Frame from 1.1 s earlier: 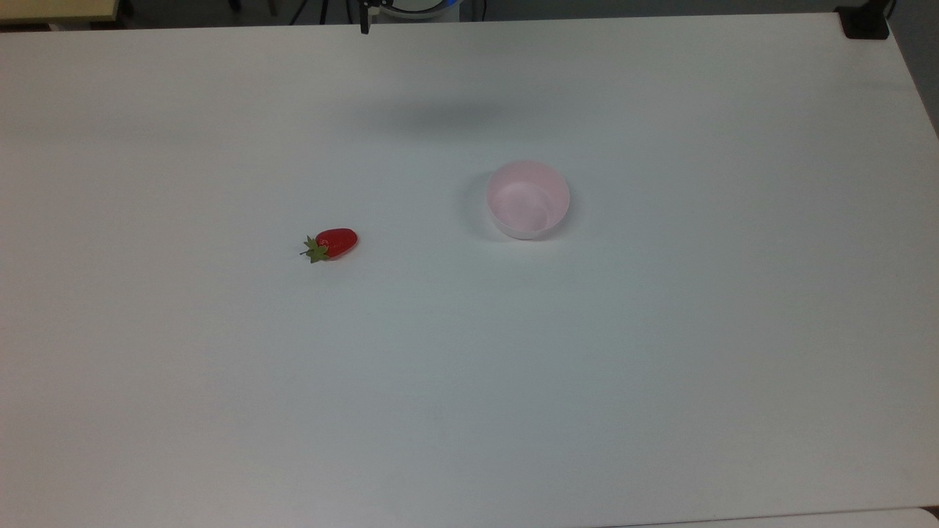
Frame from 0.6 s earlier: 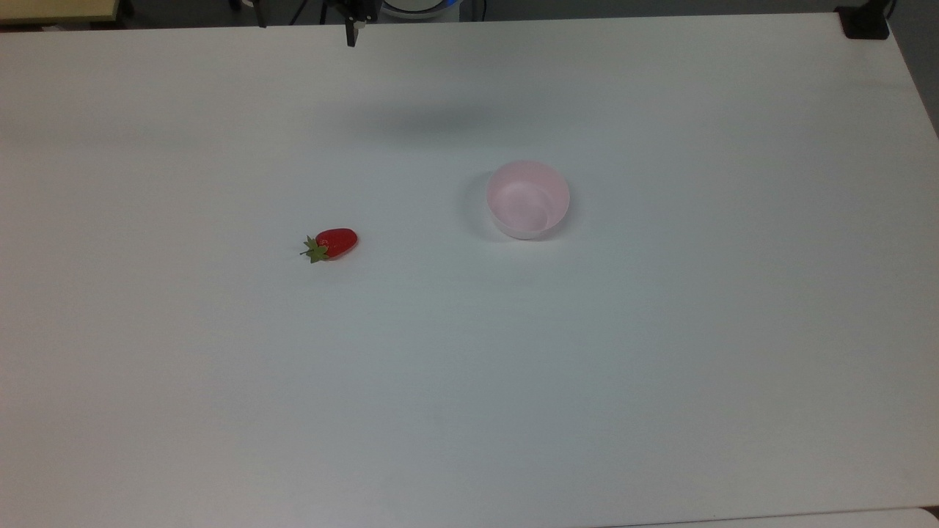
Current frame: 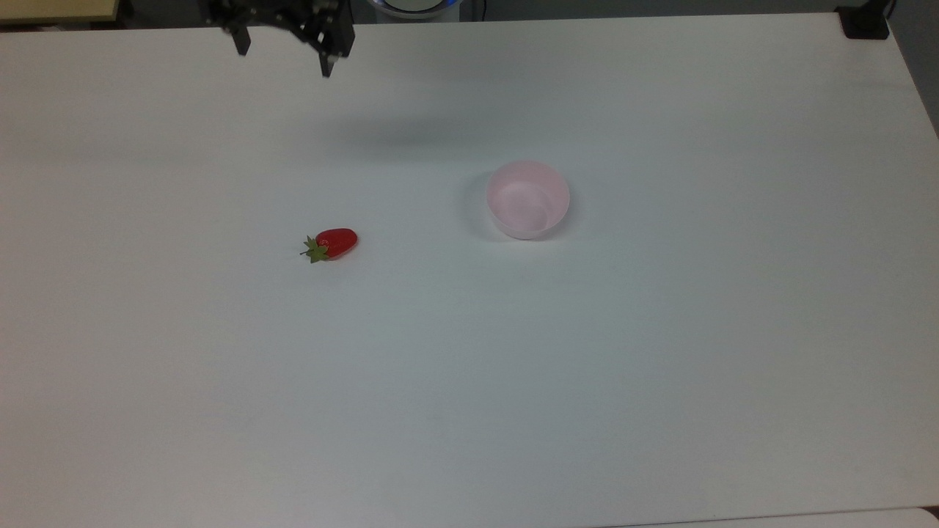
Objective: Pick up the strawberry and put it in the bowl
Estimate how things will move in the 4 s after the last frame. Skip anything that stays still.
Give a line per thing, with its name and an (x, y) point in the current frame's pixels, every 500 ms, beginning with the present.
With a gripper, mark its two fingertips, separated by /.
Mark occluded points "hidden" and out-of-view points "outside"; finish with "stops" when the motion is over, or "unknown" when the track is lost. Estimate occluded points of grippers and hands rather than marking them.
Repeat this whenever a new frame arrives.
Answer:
red strawberry: (332, 245) (332, 245) (332, 245) (335, 252) (380, 232) (471, 201) (524, 192) stops
gripper: (249, 53)/(325, 74) (235, 136)/(300, 160) (276, 196)/(324, 227) (320, 245)/(356, 271) (348, 242)/(375, 254) (472, 207)/(504, 213) (521, 193)/(553, 198) (488, 176)/(555, 185) (373, 74)/(451, 84)

